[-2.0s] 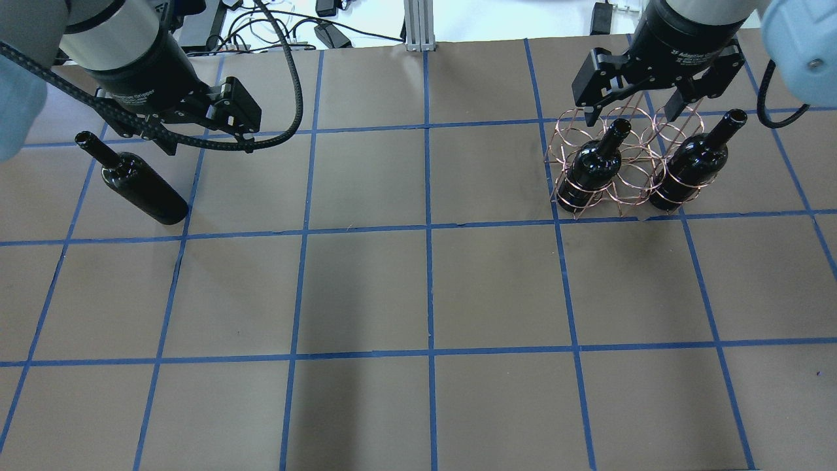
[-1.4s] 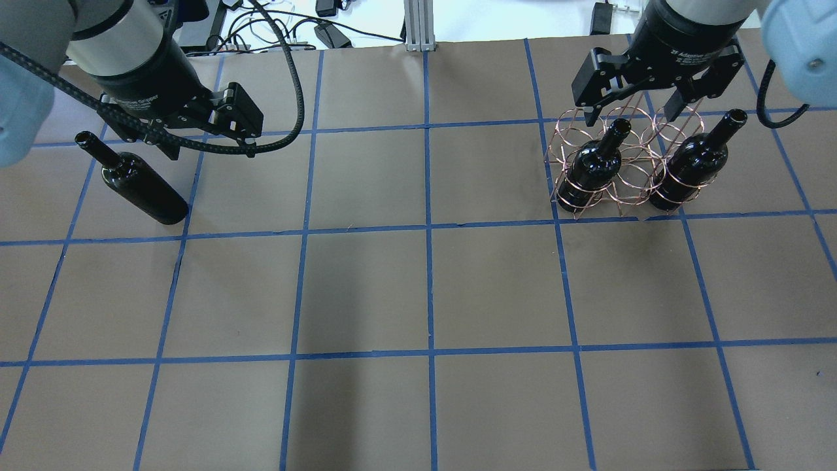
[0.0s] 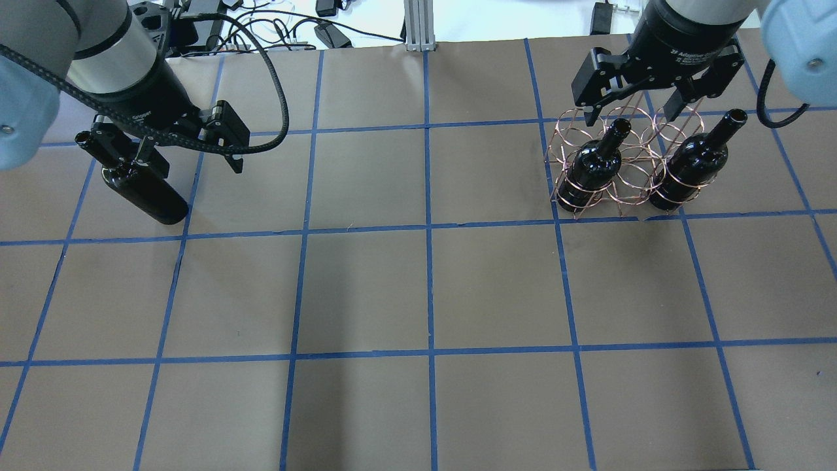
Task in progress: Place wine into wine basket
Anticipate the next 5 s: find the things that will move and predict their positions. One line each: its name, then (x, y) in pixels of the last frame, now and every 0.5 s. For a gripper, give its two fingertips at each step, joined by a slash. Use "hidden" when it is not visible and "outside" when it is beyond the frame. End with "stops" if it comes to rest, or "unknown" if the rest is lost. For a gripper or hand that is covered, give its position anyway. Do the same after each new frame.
robot's left gripper: (170, 173)/(237, 168) (165, 175)/(232, 169) (162, 170)/(230, 163) (158, 167)/(226, 162) (107, 150)/(173, 144) (53, 134)/(116, 126) (58, 129)/(116, 122) (67, 132)/(121, 127) (83, 139)/(131, 135) (93, 147)/(128, 144) (94, 153)/(123, 150)

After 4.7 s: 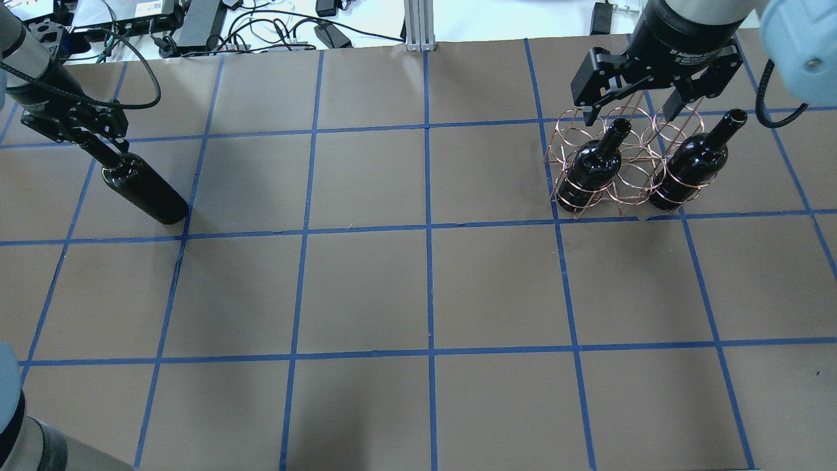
dark wine bottle: (139, 183) (138, 183) (138, 183) (157, 169) (195, 170) (266, 198) (331, 225) (359, 248) (388, 271) (398, 282) (401, 290)
robot's left gripper: (95, 150)/(125, 147) (91, 155)/(119, 153) (98, 157)/(116, 155) (106, 147)/(124, 145) (152, 130)/(172, 127) (230, 156)/(250, 153) (310, 204)/(331, 201) (349, 245)/(371, 243) (371, 256)/(393, 254) (381, 262)/(402, 261) (382, 272)/(403, 271)

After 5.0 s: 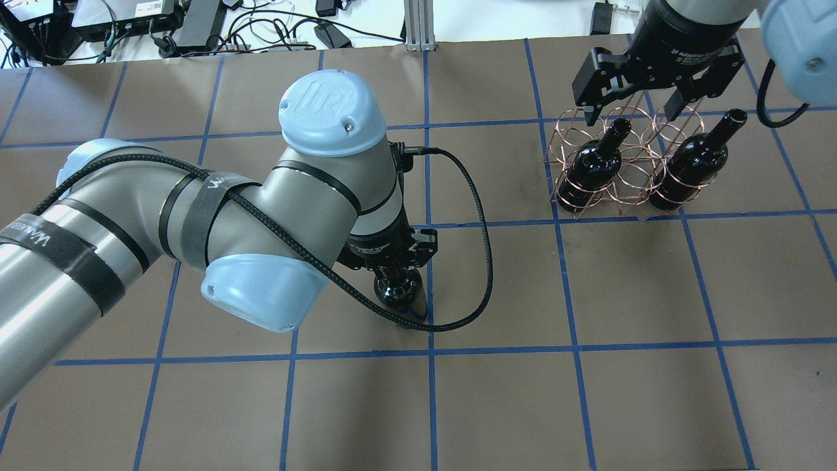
robot's left gripper: (382, 272)/(403, 271) (383, 274)/(404, 273) (369, 242)/(427, 239) (304, 157)/(371, 149) (180, 115)/(245, 106) (143, 124)/(206, 111) (136, 138)/(198, 124) (132, 134)/(196, 120) (120, 130)/(187, 119) (107, 124)/(175, 114) (103, 127)/(172, 117)
robot's right gripper: (592, 119)/(666, 115) (591, 119)/(666, 115) (591, 119)/(666, 115) (590, 123)/(664, 118) (578, 121)/(650, 117) (516, 127)/(585, 124) (424, 163)/(493, 167) (381, 218)/(445, 224) (370, 253)/(430, 258) (369, 261)/(423, 266) (377, 269)/(413, 272)

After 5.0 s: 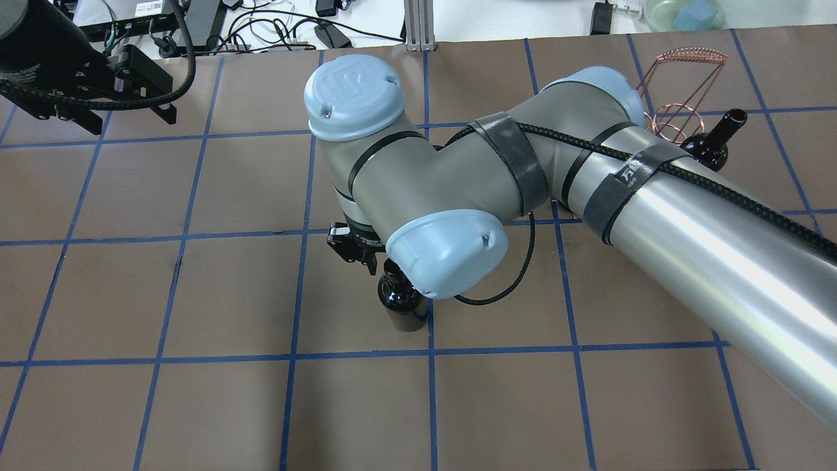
dark wine bottle: (403, 294) (403, 294) (424, 285) (485, 255) (571, 225) (652, 193) (679, 149) (670, 146) (661, 142) (654, 149) (648, 162)
robot's left gripper: (103, 128)/(172, 118) (106, 136)/(174, 126) (107, 139)/(176, 129) (107, 143)/(175, 133) (112, 154)/(181, 146) (142, 158)/(213, 154) (148, 160)/(221, 157) stops
robot's right gripper: (378, 269)/(413, 271) (393, 268)/(413, 269) (392, 262)/(412, 263) (432, 224)/(454, 225) (575, 183)/(598, 182) (679, 148)/(703, 145) (704, 91)/(728, 88) (694, 78)/(715, 75) (683, 89)/(703, 85) (666, 102)/(684, 98) (665, 113)/(667, 112)

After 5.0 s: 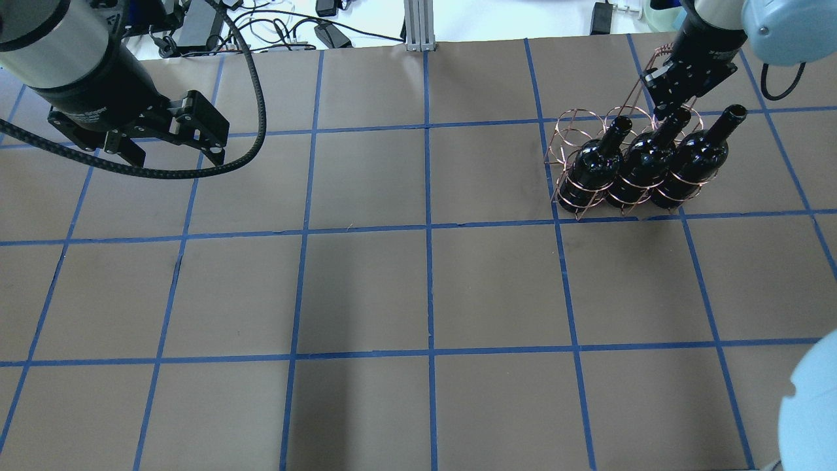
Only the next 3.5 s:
robot's right gripper: (665, 113)/(668, 112) (668, 92)/(709, 84) (700, 89)/(778, 73) (704, 107)/(787, 91) (607, 122)/(692, 122) (581, 131)/(663, 134) (572, 140)/(652, 138) (570, 138)/(650, 137)

